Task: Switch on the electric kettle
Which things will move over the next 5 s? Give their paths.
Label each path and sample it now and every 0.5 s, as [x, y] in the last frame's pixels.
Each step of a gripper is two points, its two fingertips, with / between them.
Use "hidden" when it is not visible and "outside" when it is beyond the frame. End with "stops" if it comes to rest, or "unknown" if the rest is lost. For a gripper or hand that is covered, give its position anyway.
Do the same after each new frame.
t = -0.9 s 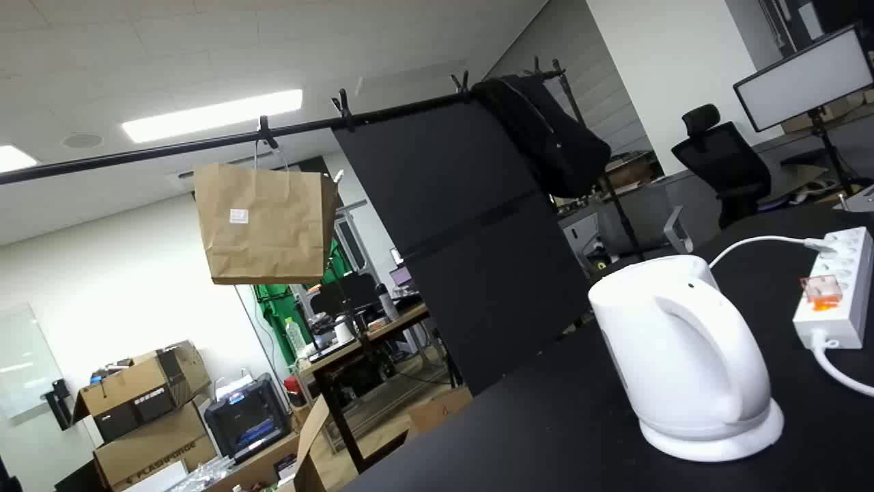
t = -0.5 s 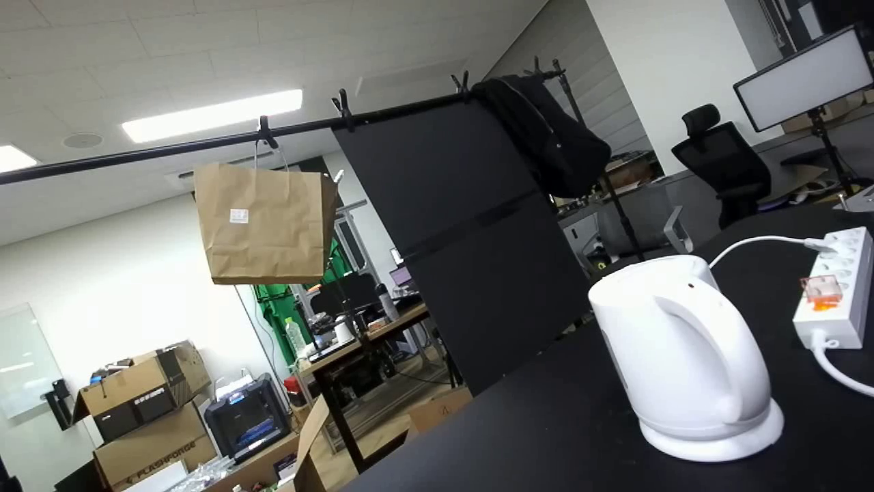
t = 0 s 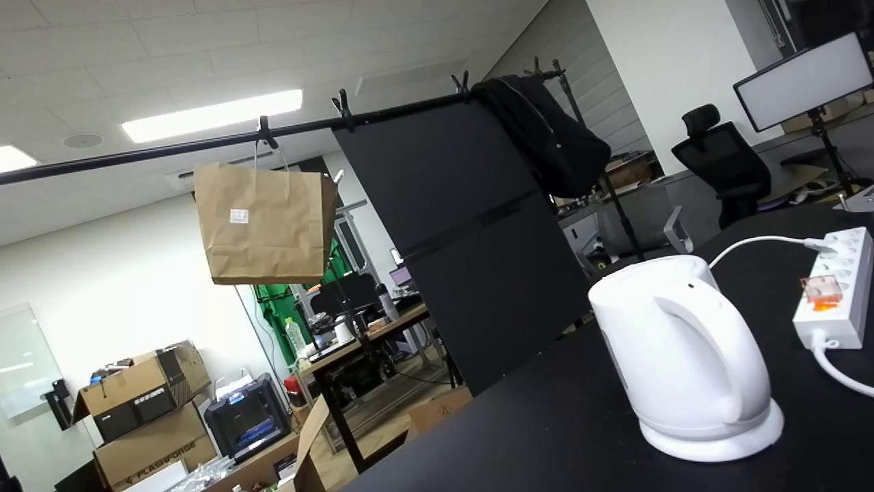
black robot gripper: outside [729, 156]/[739, 152] [692, 193]/[701, 190] [672, 230]/[681, 228] [686, 254]/[696, 251] [684, 266]/[693, 264] [685, 277]/[694, 274] [693, 285]/[702, 282] [693, 286]/[703, 284] [688, 286]/[698, 283] [662, 251]/[672, 248]

